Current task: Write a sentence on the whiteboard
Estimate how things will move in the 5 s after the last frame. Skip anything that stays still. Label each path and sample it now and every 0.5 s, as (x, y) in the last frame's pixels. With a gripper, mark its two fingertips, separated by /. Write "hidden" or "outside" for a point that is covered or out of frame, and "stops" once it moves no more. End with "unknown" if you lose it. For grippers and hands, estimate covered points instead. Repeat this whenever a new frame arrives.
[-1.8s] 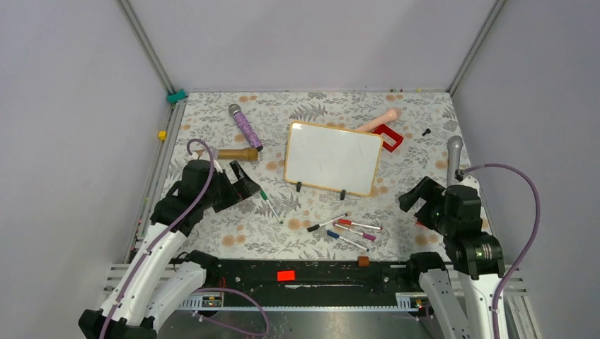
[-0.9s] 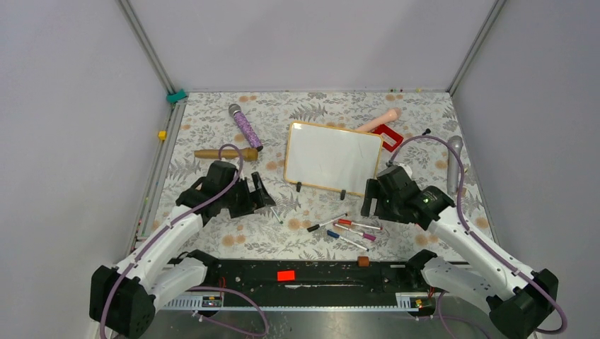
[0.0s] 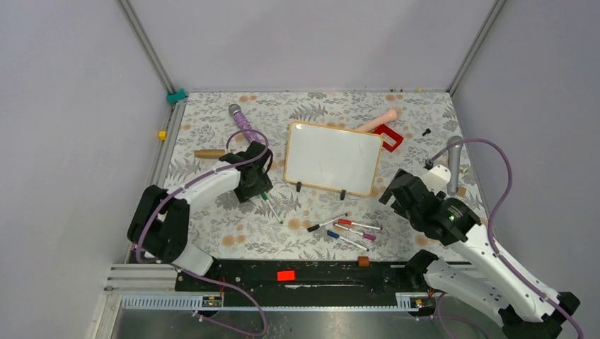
green marker with white barrel: (272, 208) (268, 210) (279, 196) (290, 182) (298, 170) (300, 169) (302, 172) (314, 180) (351, 211) hidden hidden
green marker cap: (263, 195) hidden hidden hidden (283, 166) (284, 167) (283, 168) (263, 177) (253, 201) (256, 204) (260, 206)
robot's left gripper: (249, 199)/(265, 192) (261, 199)/(262, 198) (264, 185)/(265, 184) (279, 170)/(280, 168) (283, 164)/(283, 162) (285, 166)/(285, 164) (285, 167)/(285, 166) (258, 174)/(258, 173) (251, 204)/(252, 202) (254, 213)/(264, 205) (252, 208)/(272, 195)
robot's right gripper: (386, 192)/(411, 206) (388, 193)/(412, 206) (332, 185)/(353, 189) (283, 174)/(301, 173) (286, 170)/(300, 170) (285, 170)/(297, 170) (291, 171)/(293, 171) (308, 180)/(310, 180) (344, 202)/(346, 203) (338, 205)/(341, 205) (344, 201)/(346, 201)

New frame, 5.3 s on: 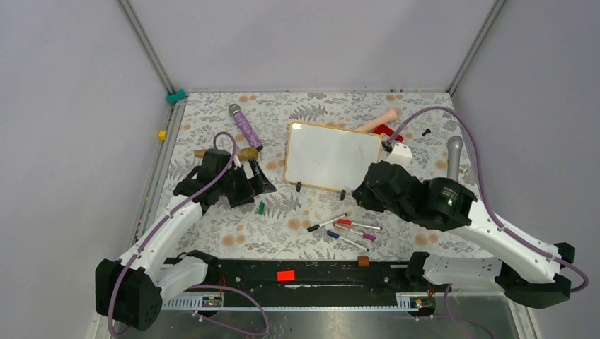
robot's left gripper: (254, 200)/(275, 189) (255, 184)/(275, 175) (247, 159)/(266, 150) (241, 149)/(256, 136) (270, 152)/(286, 149) (284, 154)/(297, 155) (290, 174)/(302, 176) (292, 181)/(304, 185) (282, 179)/(299, 184) (259, 163)/(280, 168) (248, 148)/(271, 154)
robot's right gripper: (354, 193)/(357, 194) (360, 194)/(363, 193) (383, 189)/(386, 189) (406, 183)/(409, 184) (394, 182)/(397, 183) (390, 178)/(393, 179) (390, 178)/(392, 179) (390, 178)/(392, 179) (391, 178)/(393, 178) (395, 174)/(398, 174) (395, 167)/(398, 168)

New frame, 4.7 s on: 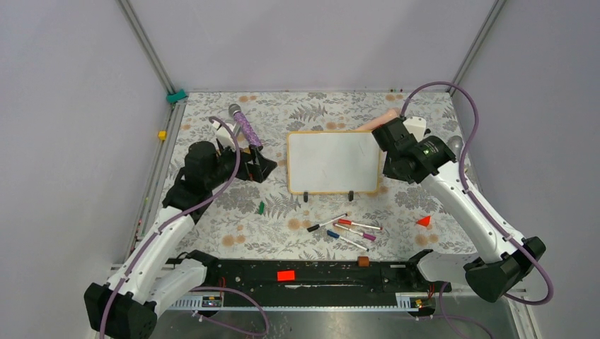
robot's left gripper: (253, 157)/(276, 163) (242, 143)/(267, 147) (241, 143)/(266, 149) (261, 157)/(282, 165) (275, 181)/(287, 182) (269, 184)/(282, 185) (270, 177)/(282, 180) (276, 173)/(286, 173) (276, 172)/(285, 170) (278, 179)/(286, 176) (281, 170)/(284, 172)
robot's right gripper: (395, 171)/(398, 172) (395, 167)/(398, 167) (391, 162)/(394, 162) (388, 162)/(391, 162) (387, 162)/(390, 162) (384, 163)/(386, 163) (368, 160)/(371, 160) (363, 157)/(366, 157) (363, 152)/(366, 153) (362, 148)/(365, 149) (361, 146)/(364, 146)

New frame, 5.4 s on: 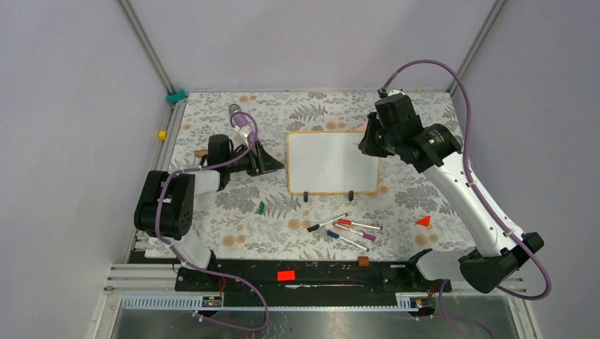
green marker with white barrel: (368, 145) (368, 145) (368, 145) (367, 144) (367, 144) (366, 144) (365, 144) (361, 143) (355, 142) (350, 143) (352, 146)
robot's left gripper: (276, 168)/(283, 166) (272, 174)/(282, 171) (277, 157)/(279, 158) (279, 158)/(278, 164) (280, 161)/(279, 164) (282, 161)/(281, 166) (287, 167)/(287, 170) (290, 167)/(290, 171) (295, 170)/(294, 173) stops
robot's right gripper: (361, 146)/(364, 146) (361, 146)/(364, 146) (361, 146)/(364, 146) (360, 144)/(362, 144) (359, 144)/(362, 144) (359, 144)/(362, 144) (358, 143)/(361, 144) (355, 143)/(357, 143) (344, 143)/(347, 144) (343, 142)/(346, 143) (347, 146)/(350, 146)

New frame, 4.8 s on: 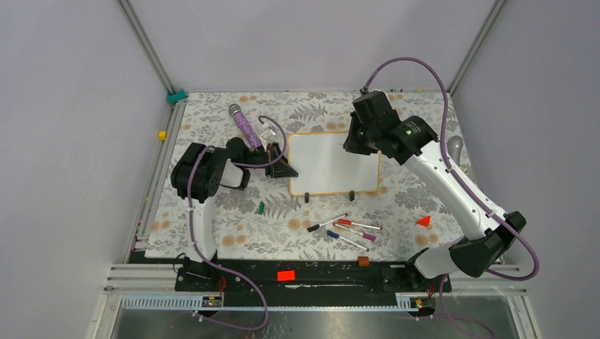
green marker with white barrel: (352, 146) (353, 146) (352, 145) (352, 145) (345, 148) (333, 152) (324, 156) (330, 159) (337, 161) (322, 158) hidden
robot's right gripper: (346, 146)/(348, 146) (347, 146)/(350, 146) (346, 145)/(349, 145) (344, 145)/(347, 145) (345, 147)/(348, 147) (326, 153)/(329, 153) (318, 155)/(320, 155) (330, 154)/(333, 154) (336, 159)/(338, 159) (313, 161)/(316, 160) (300, 163)/(303, 162)

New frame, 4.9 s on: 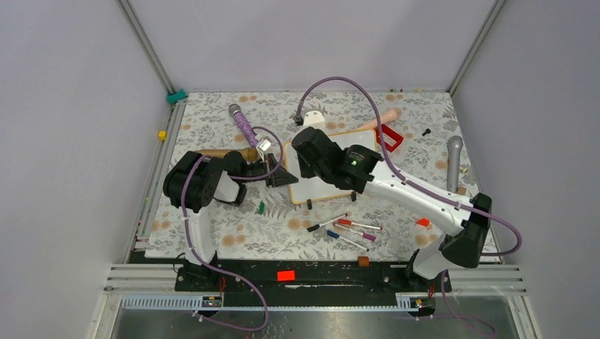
robot's right gripper: (302, 162)/(305, 161) (296, 159)/(299, 158) (296, 153)/(299, 152) (294, 154)/(297, 153) (293, 153)/(296, 152) (294, 153)/(296, 153) (295, 153)/(297, 152) (300, 151)/(303, 151) (305, 151)/(308, 150) (301, 151)/(303, 151) (299, 153)/(301, 153)

